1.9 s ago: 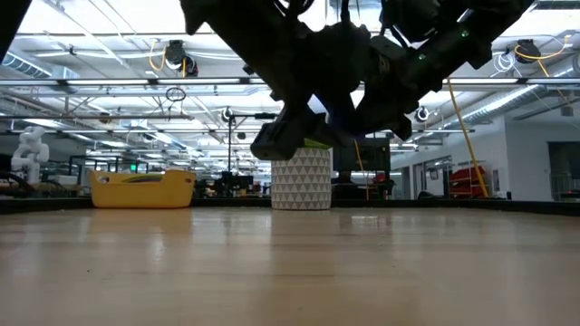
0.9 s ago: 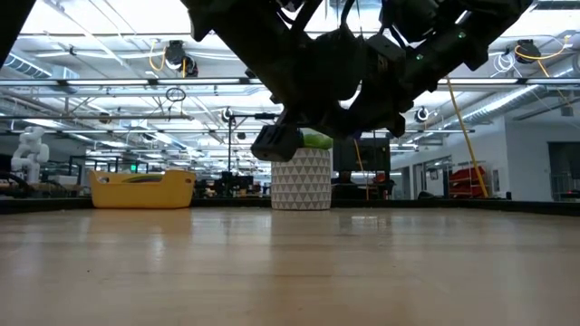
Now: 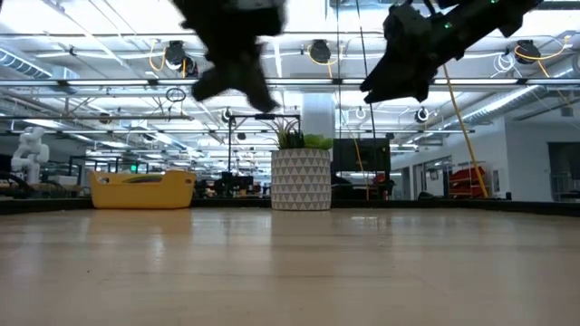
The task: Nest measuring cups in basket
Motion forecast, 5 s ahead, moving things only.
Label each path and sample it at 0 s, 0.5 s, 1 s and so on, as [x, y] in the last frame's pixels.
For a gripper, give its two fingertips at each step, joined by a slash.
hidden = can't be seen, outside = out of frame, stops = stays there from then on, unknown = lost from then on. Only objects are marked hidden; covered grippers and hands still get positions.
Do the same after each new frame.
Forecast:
dark blue measuring cup: [257, 94] [186, 99] [165, 136] [164, 167] [160, 182] stops
robot's left gripper: [274, 101]/[274, 102] [198, 103]/[198, 103] [184, 136]/[184, 136] [182, 169]/[182, 170] [183, 162]/[186, 167] [201, 109]/[203, 108] [187, 99]/[187, 99] [176, 113]/[176, 113] [172, 118]/[172, 118] [169, 108]/[169, 108] [169, 108]/[168, 108]
robot's right gripper: [360, 89]/[364, 100] [362, 72]/[366, 84] [360, 76]/[364, 87] [358, 70]/[361, 82] [358, 70]/[361, 82] [355, 62]/[355, 68] [372, 95]/[372, 96] [411, 105]/[411, 105] [433, 90]/[433, 90] [457, 63]/[457, 63] [462, 69]/[462, 69]

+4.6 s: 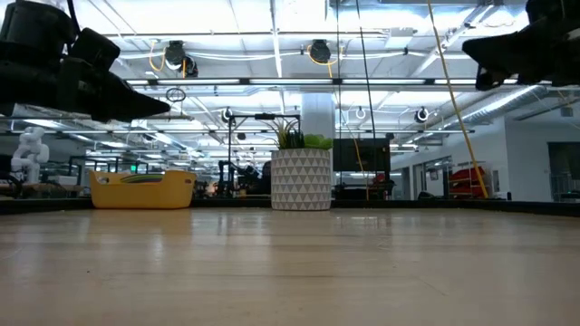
robot's left gripper: [169, 107]/[168, 107] [168, 108]/[168, 108] [161, 110]/[161, 110] [155, 91]/[155, 90] [141, 75]/[141, 75] [131, 72]/[131, 72] stops
robot's right gripper: [464, 53]/[464, 53] [459, 75]/[459, 75] stops

